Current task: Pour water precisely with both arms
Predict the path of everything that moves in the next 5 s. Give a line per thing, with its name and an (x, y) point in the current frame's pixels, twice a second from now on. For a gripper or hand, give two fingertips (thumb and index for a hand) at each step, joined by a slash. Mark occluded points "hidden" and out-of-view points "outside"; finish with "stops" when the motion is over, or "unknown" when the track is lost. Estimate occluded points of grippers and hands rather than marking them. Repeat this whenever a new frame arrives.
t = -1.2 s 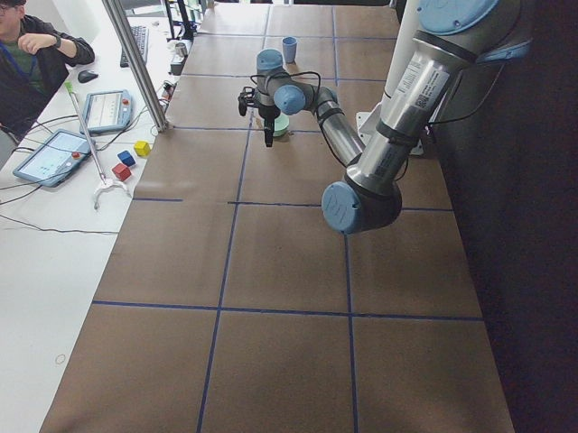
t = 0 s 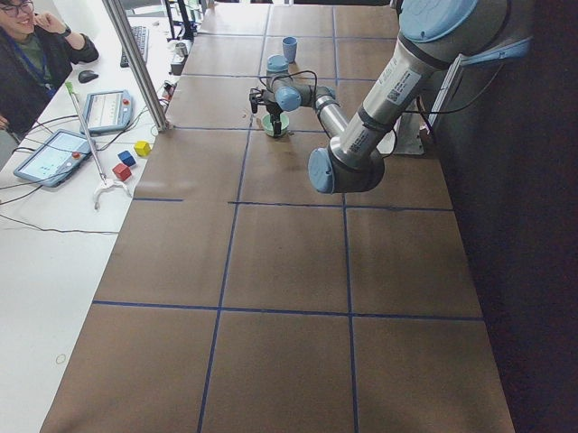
light green bowl: (275, 124) (275, 124) (275, 124) (271, 120) (268, 117) (259, 132) (249, 153) (248, 196) (254, 224) hidden hidden
human hand on the right: (36, 22)/(34, 17) (31, 27)/(29, 23) (28, 30)/(26, 26) (30, 25)/(28, 18) (32, 21)/(30, 10) (36, 18)/(34, 9) (40, 16)/(38, 9) (42, 15)/(42, 9) (46, 18)/(46, 12) (41, 22)/(40, 17) (36, 24)/(33, 19)
robot's left gripper: (276, 138)/(273, 124) (277, 137)/(276, 130) (278, 133)/(278, 133) (277, 130)/(277, 129) (271, 125)/(271, 125) (265, 132)/(265, 132) (250, 162)/(250, 161) (246, 207)/(246, 206) (254, 246)/(254, 245) (260, 262)/(260, 261) (260, 260)/(260, 259)

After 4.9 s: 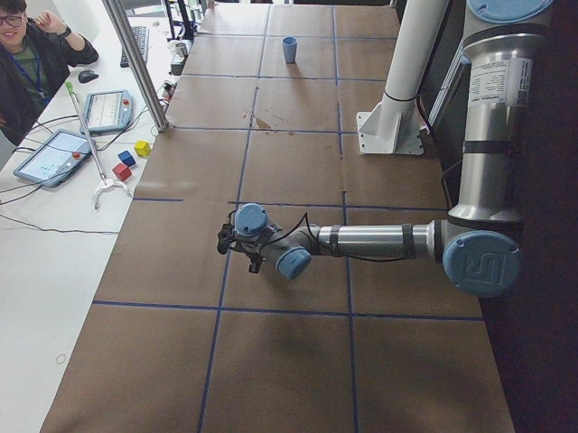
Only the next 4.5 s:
human hand on the right: (38, 24)/(35, 20) (30, 22)/(28, 15) (27, 21)/(25, 13) stops
robot's left gripper: (260, 261)/(260, 261) (261, 255)/(261, 254) (263, 257)/(265, 244) (260, 248)/(264, 225) (250, 258)/(256, 232) (236, 293)/(248, 265) (247, 316)/(257, 283) (273, 329)/(279, 294) (282, 328)/(287, 293) (284, 327)/(289, 292)

